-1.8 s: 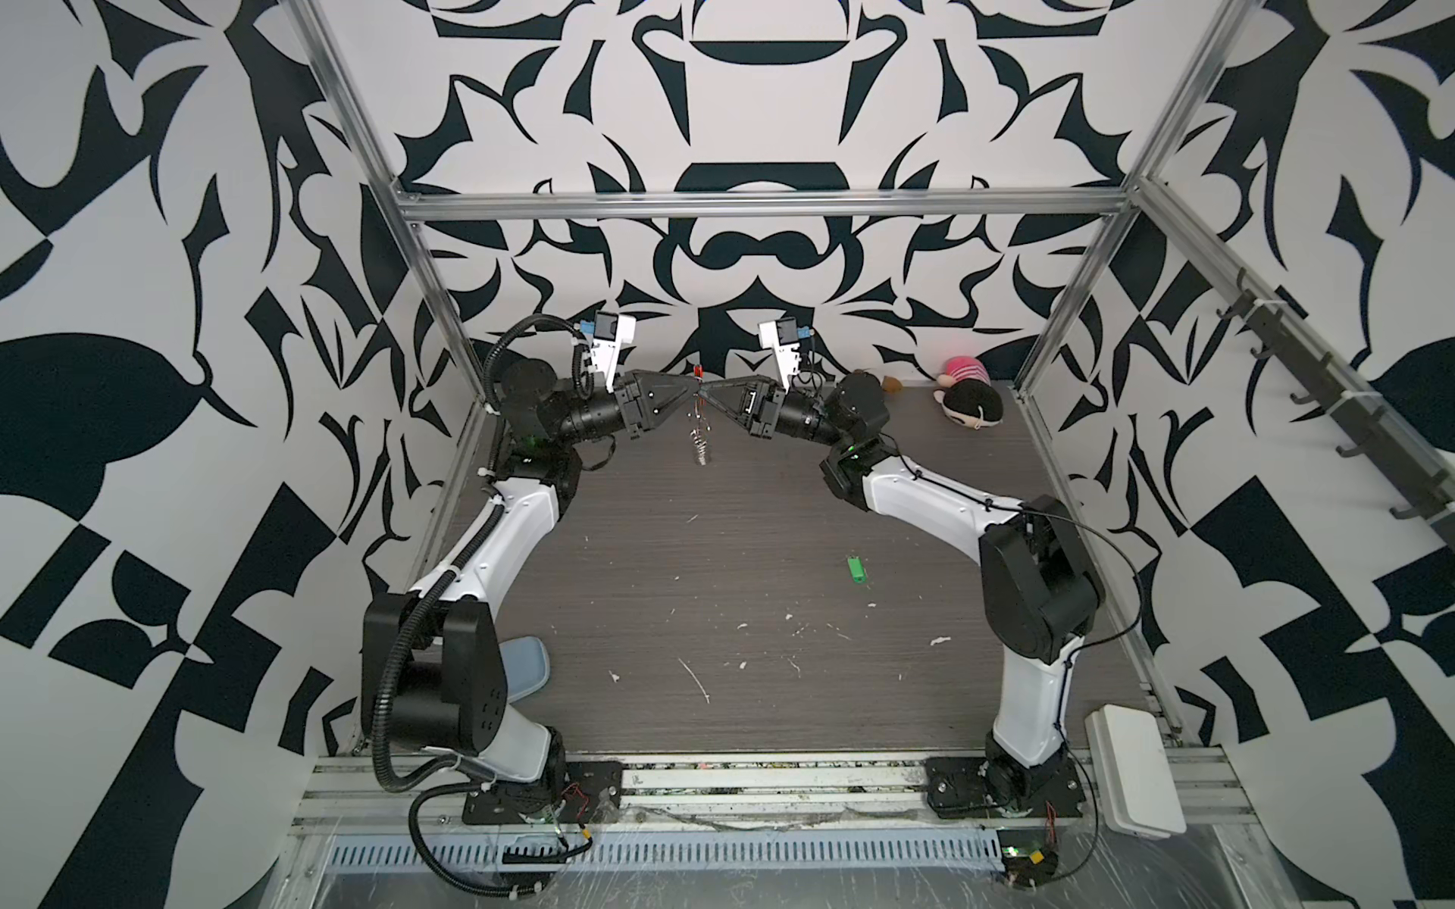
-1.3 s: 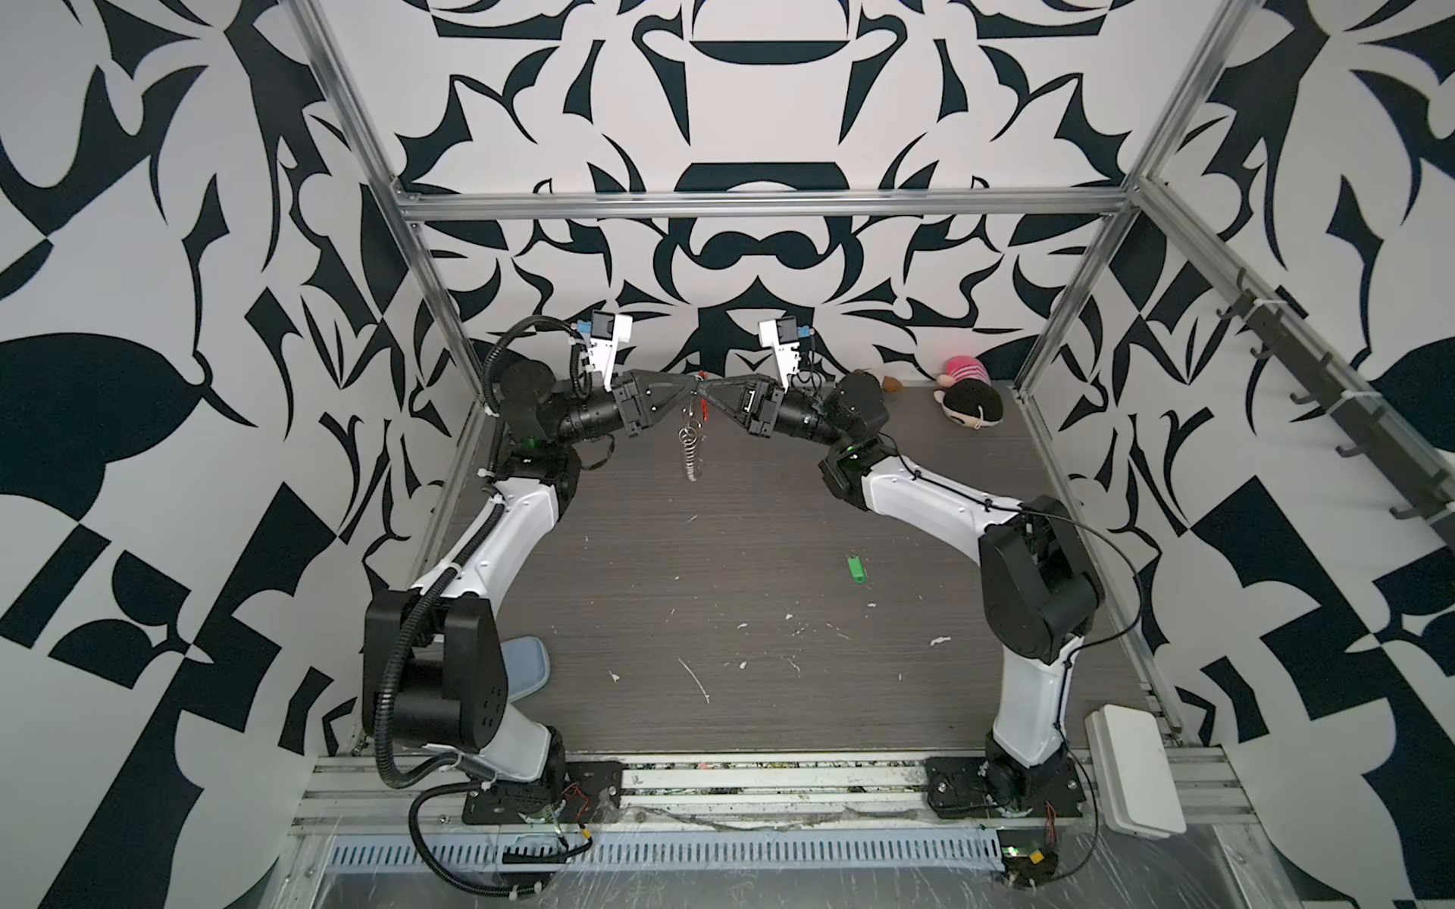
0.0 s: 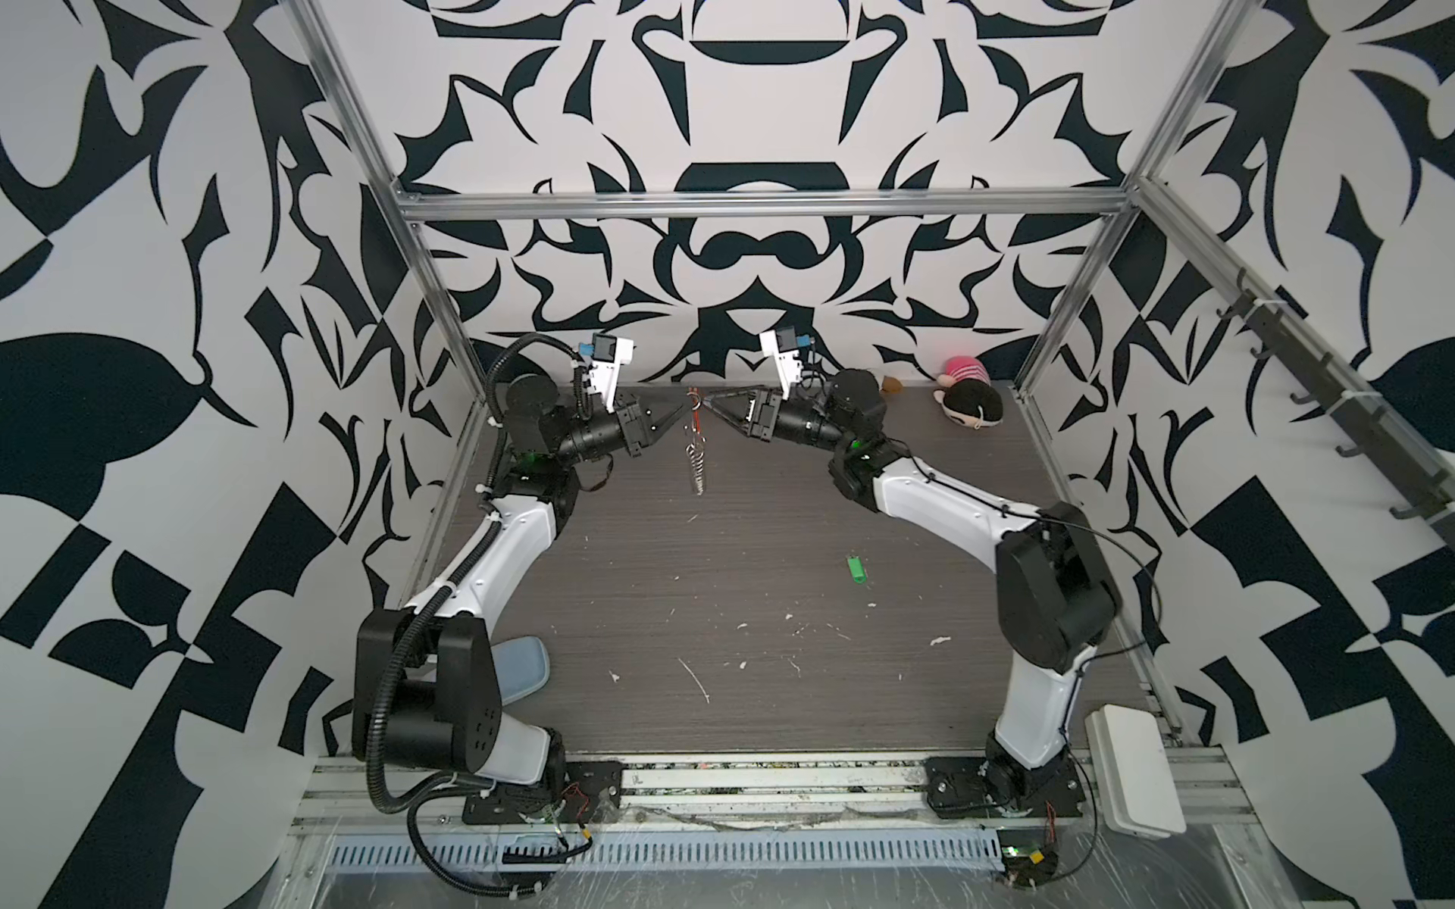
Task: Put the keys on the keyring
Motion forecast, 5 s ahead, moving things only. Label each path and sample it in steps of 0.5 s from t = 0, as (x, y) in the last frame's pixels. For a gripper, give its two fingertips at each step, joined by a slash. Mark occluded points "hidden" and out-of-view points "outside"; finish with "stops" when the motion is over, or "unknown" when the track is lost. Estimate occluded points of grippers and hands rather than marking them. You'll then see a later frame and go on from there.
large metal keyring: (696, 448) (710, 478) (717, 495) stops
red-tagged key: (693, 400) (695, 451) (693, 474) (693, 457) (703, 465) (706, 479) (698, 474) (696, 466) stops
green-tagged key: (855, 564) (855, 564) (855, 564) (855, 564) (855, 564) (855, 564) (855, 564) (855, 564) (855, 564) (838, 518) (798, 500)
robot's left gripper: (692, 401)/(692, 401) (704, 445)/(704, 445) (705, 453)/(705, 453) (709, 455)/(709, 455) stops
robot's right gripper: (707, 396)/(712, 395) (891, 443)/(947, 460) (871, 547)/(886, 552) (859, 552)/(868, 556) (853, 555)/(860, 558) (850, 551)/(858, 554) (854, 546)/(865, 550) (850, 553)/(859, 556) (853, 553)/(855, 554) (850, 525)/(850, 525) (800, 487)/(800, 487)

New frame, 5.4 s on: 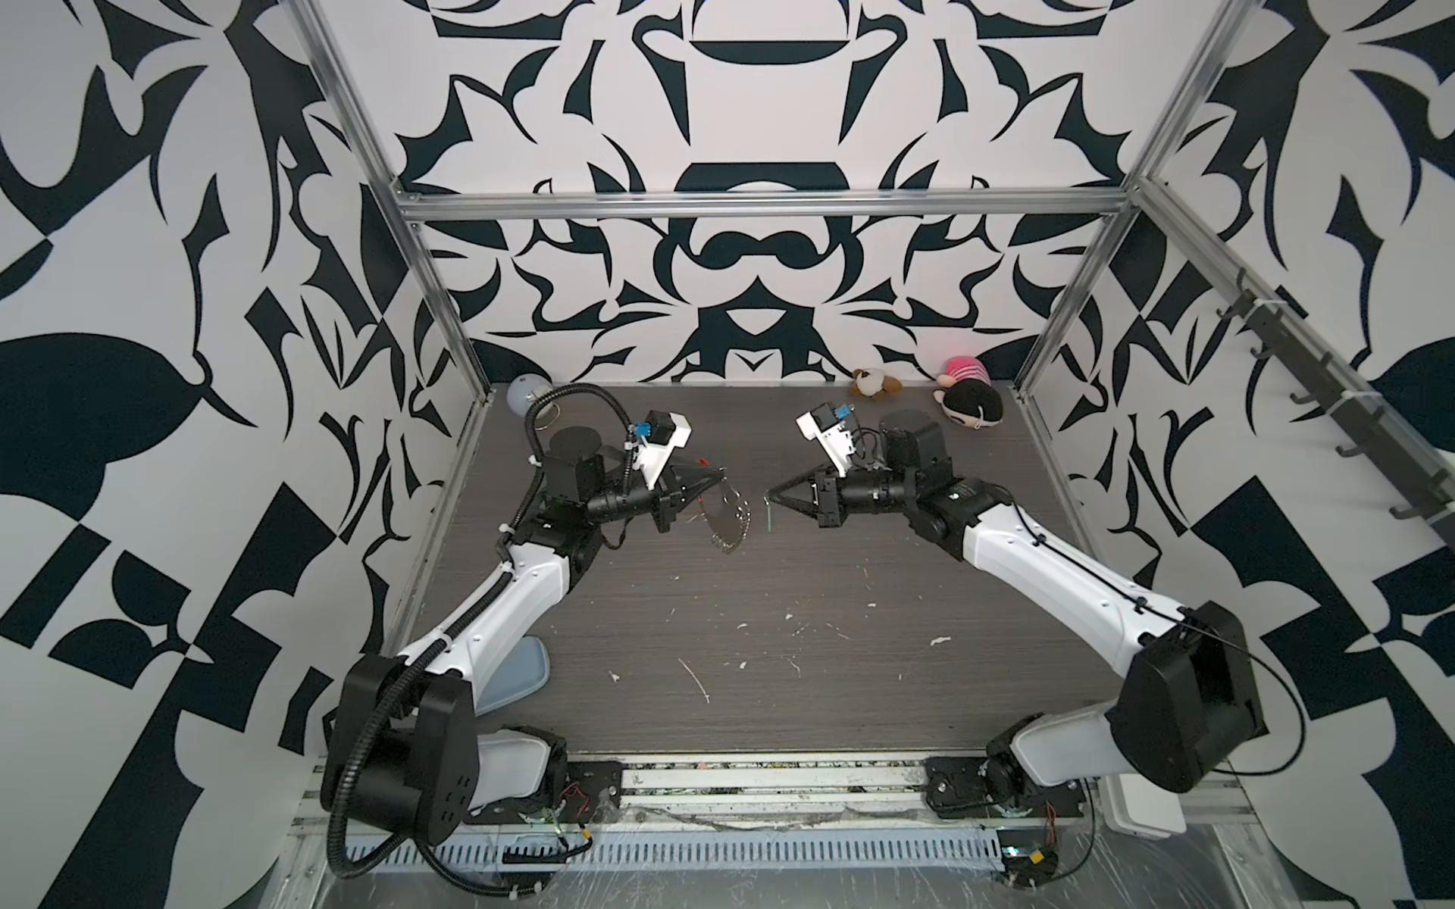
large metal keyring: (723, 511) (731, 514) (733, 515) (736, 516) (735, 508) (732, 499) (732, 487) (730, 474) stops
red-tagged key: (705, 477) (713, 492) (720, 481) (727, 470) (724, 461) (719, 453) (720, 449) (723, 442) (713, 447) (716, 424) (719, 420)
green-tagged key: (768, 511) (749, 494) (744, 491) (739, 487) (739, 480) (739, 474) (744, 476) (749, 481) (752, 456) (743, 442) (740, 441)
robot's left gripper: (723, 474)/(723, 474) (732, 480)/(732, 480) (734, 478)/(734, 478) (734, 478)/(734, 478) (733, 473)/(733, 473) (730, 458)/(730, 458) (728, 449)/(728, 449) (721, 429)/(721, 429) (720, 423)/(720, 423) (730, 429)/(730, 429) (730, 430)/(730, 430)
robot's right gripper: (770, 495)/(770, 495) (748, 478)/(748, 478) (742, 476)/(742, 476) (742, 470)/(742, 470) (745, 467)/(745, 467) (745, 456)/(745, 456) (745, 451)/(745, 451) (752, 464)/(752, 464) (756, 449)/(756, 449) (743, 421)/(743, 421) (742, 426)/(742, 426)

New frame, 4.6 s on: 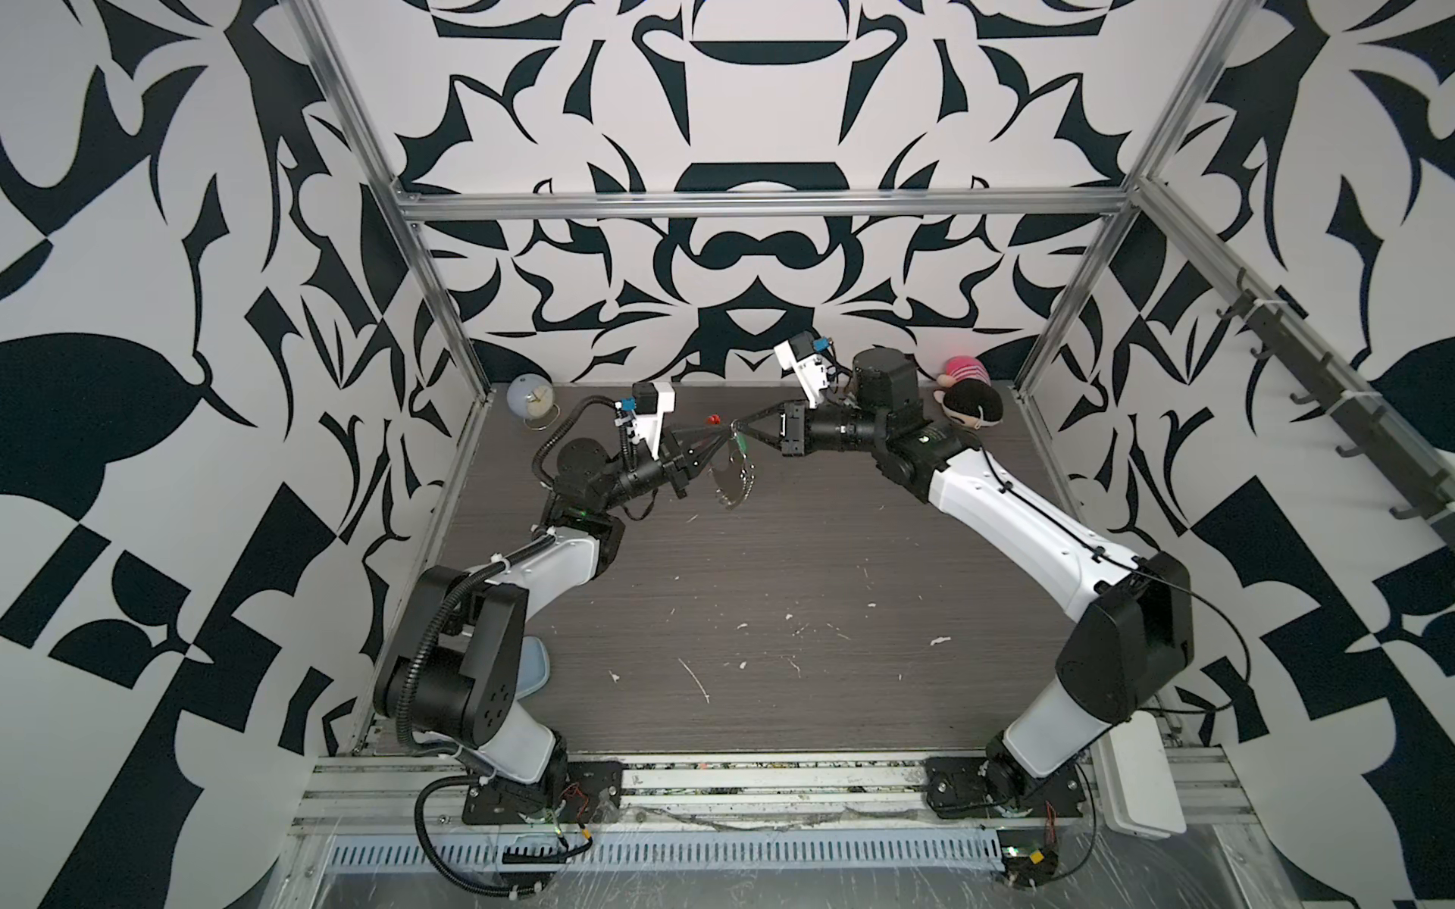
red-tagged key: (716, 420) (720, 420) (720, 437) (729, 442) (739, 404) (746, 414) (748, 422) (750, 396) (745, 418) (767, 448) (760, 449)
robot's left gripper: (730, 430)/(730, 430) (730, 430)/(730, 430) (729, 426)/(729, 426) (737, 414)/(737, 414) (740, 407)/(740, 407) (740, 403)/(740, 403) (740, 401)/(740, 401) (741, 395)/(741, 395) (741, 423)/(746, 430) (740, 441)/(743, 449) (745, 432)/(748, 447)
robot's right gripper: (741, 423)/(741, 423) (743, 426)/(743, 426) (745, 429)/(745, 429) (772, 419)/(781, 424) (779, 383)/(784, 382) (749, 399)/(753, 397) (748, 401)/(750, 400) (748, 397)/(748, 397) (752, 420)/(752, 420) (761, 434)/(761, 434) (758, 444)/(758, 444)

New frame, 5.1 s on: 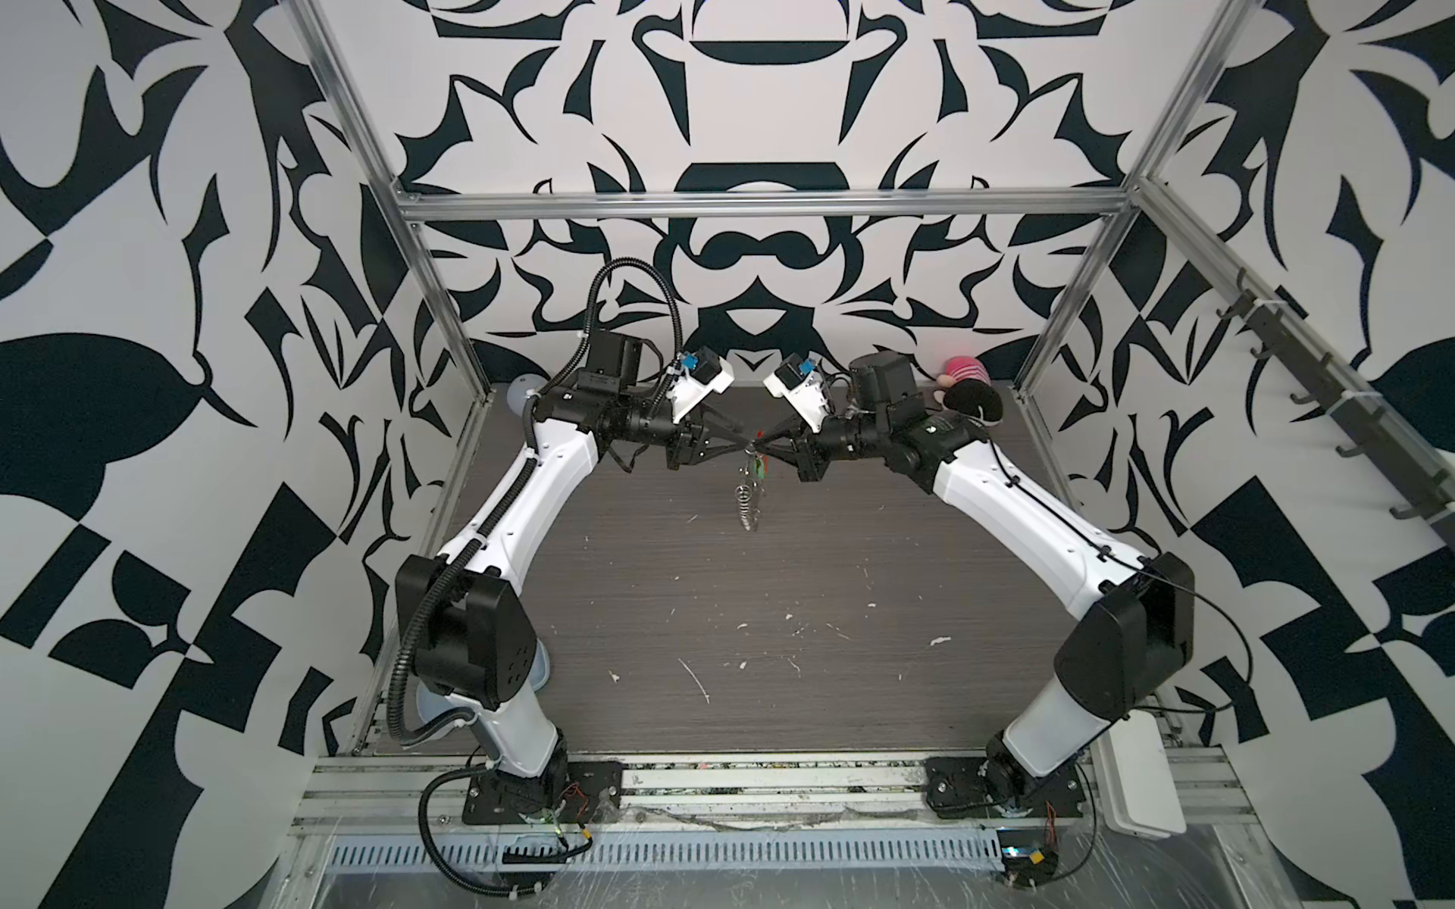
large metal keyring: (748, 486) (739, 486) (733, 482) (745, 479) (756, 443) (757, 442) (750, 431) (745, 423) (745, 425) (748, 418) (734, 416)
red-tagged key: (755, 448) (748, 464) (746, 456) (749, 457) (742, 423) (744, 417) (750, 396) (754, 377) (750, 386) (743, 391) (750, 370)
green-tagged key: (757, 466) (755, 464) (755, 460) (752, 456) (762, 419) (762, 410) (759, 401) stops
robot's left gripper: (744, 430)/(747, 444) (748, 432)/(749, 440) (744, 439)/(744, 439) (745, 437)/(745, 437) (749, 406)/(749, 406) (751, 391)/(751, 391) (746, 384)/(746, 384) (745, 378)/(745, 378) stops
robot's right gripper: (756, 445)/(756, 445) (752, 441)/(752, 441) (750, 439)/(750, 439) (747, 433)/(752, 428) (776, 389)/(782, 388) (765, 386)/(766, 385) (763, 383)/(763, 383) (760, 386)/(760, 386) (756, 395)/(757, 394) (754, 404)/(754, 404) (763, 408)/(767, 405)

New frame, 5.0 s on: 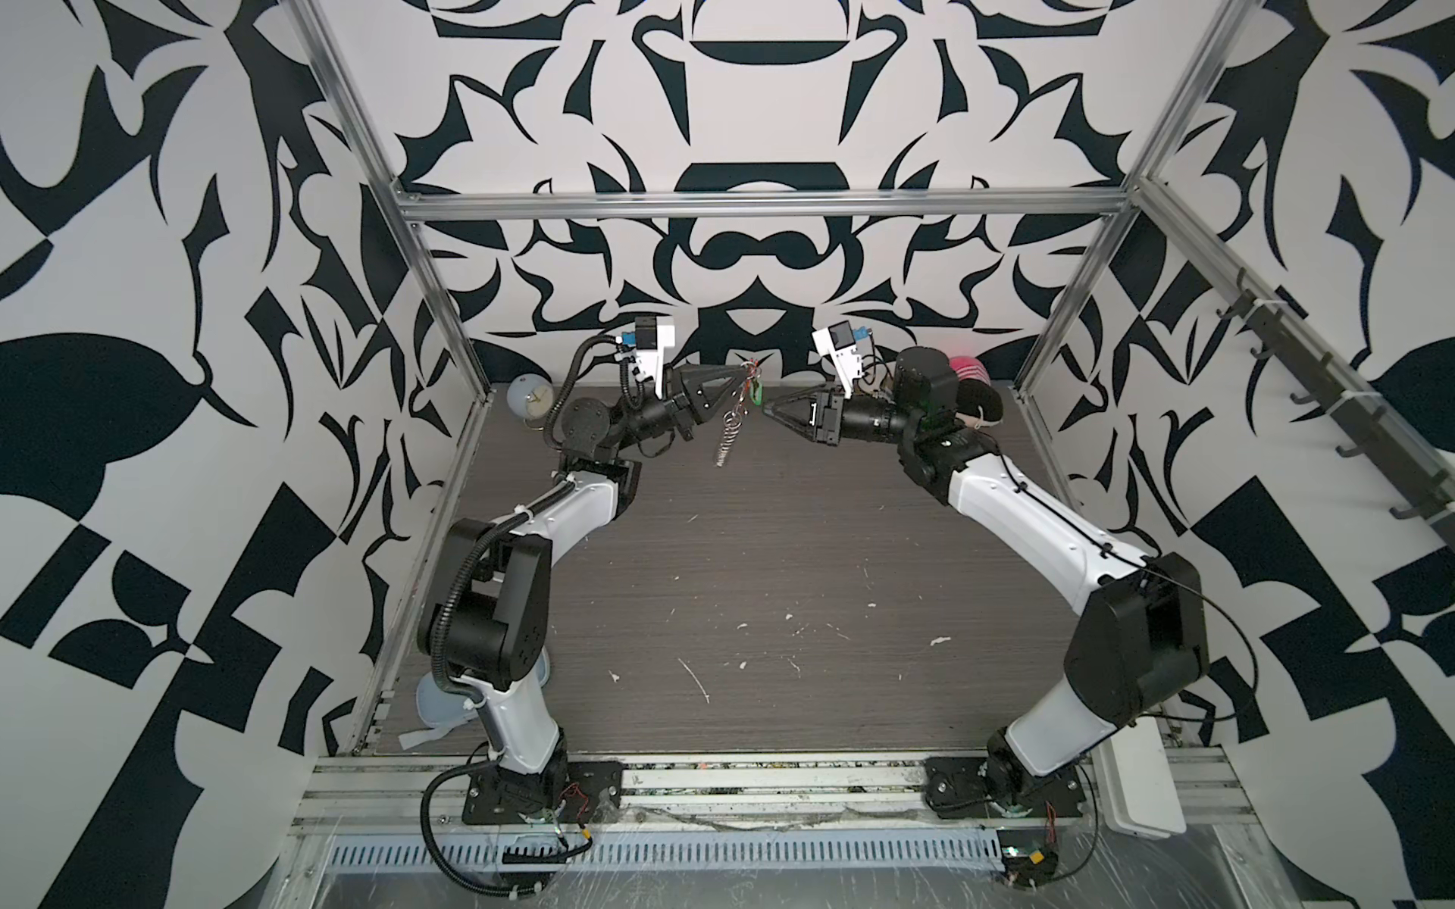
red-tagged key: (750, 370) (757, 373) (730, 402) (744, 382) (746, 395) (759, 379) (762, 376) (750, 394) (755, 388) (758, 405) (755, 391)
robot's right gripper: (763, 408)/(767, 405) (755, 398)/(761, 393) (753, 392)/(753, 392) (744, 412)/(744, 412) (760, 430)/(768, 423) (785, 385)/(790, 381) (769, 371)/(771, 369) (766, 370)/(768, 369) (760, 374)/(761, 373) stops

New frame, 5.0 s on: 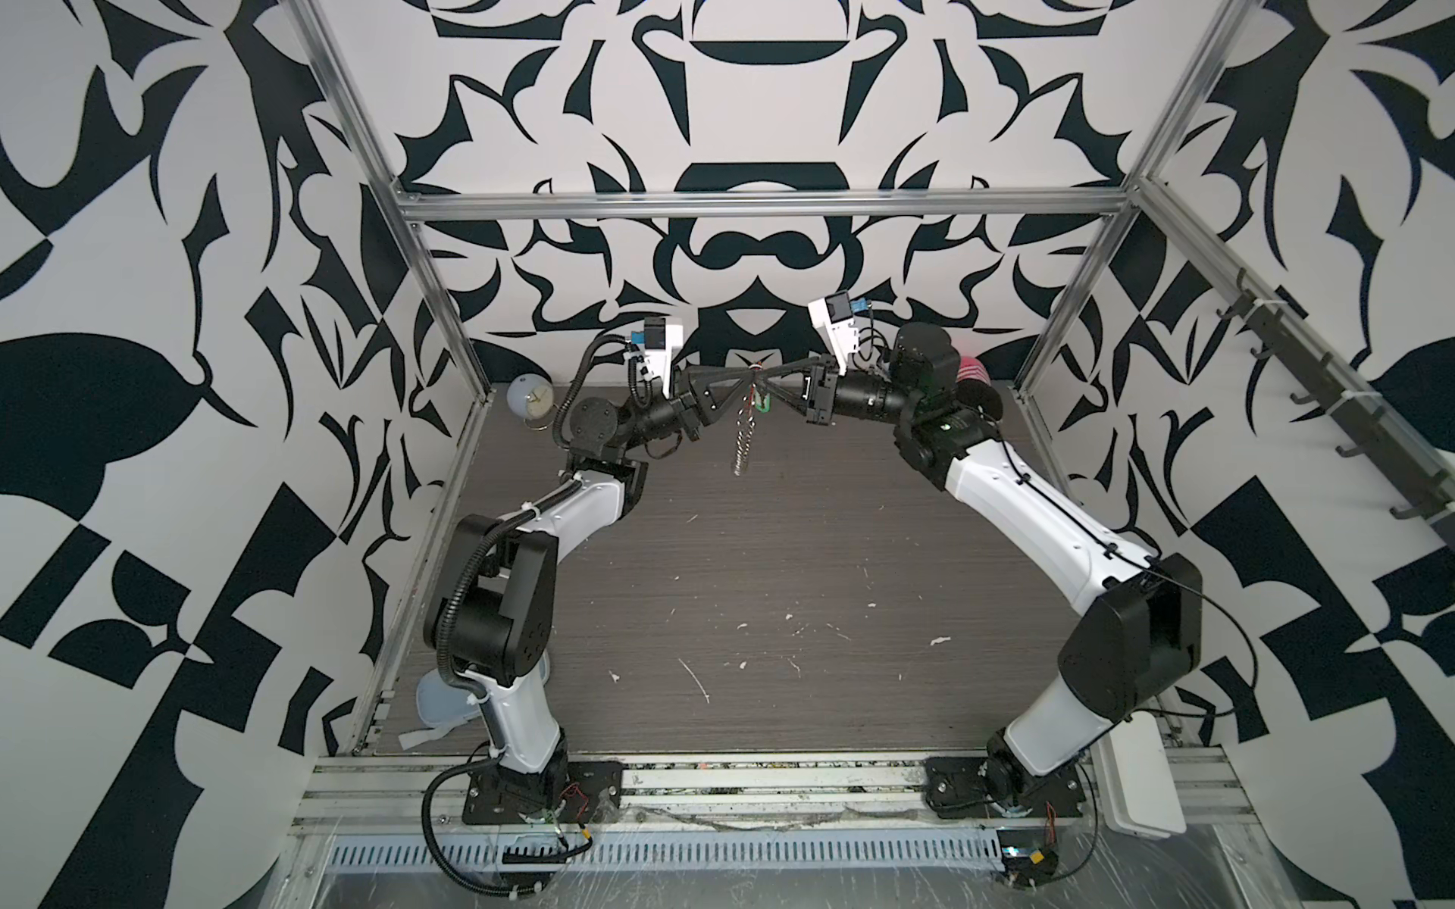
large metal keyring: (746, 423) (748, 414) (755, 420) (753, 423) (743, 414) (750, 434) (766, 473) (736, 489) stops
red-tagged key: (755, 393) (759, 361) (757, 398) (757, 393) (750, 391) (757, 409) (778, 450) (750, 466) stops
green-tagged key: (764, 398) (764, 398) (768, 393) (766, 393) (759, 391) (764, 416) (771, 457) (752, 475) stops
robot's left gripper: (752, 373)/(752, 373) (752, 373)/(752, 373) (752, 369)/(752, 369) (753, 369)/(753, 369) (752, 369)/(752, 369) (728, 384)/(729, 388) (718, 407)/(725, 416) (731, 442)/(733, 448) (734, 453)/(735, 456) stops
robot's right gripper: (755, 378)/(755, 378) (768, 370)/(771, 368) (768, 367)/(771, 365) (760, 370)/(761, 369) (755, 367)/(755, 367) (760, 384)/(760, 384) (768, 433)/(768, 433) (743, 451)/(743, 451) stops

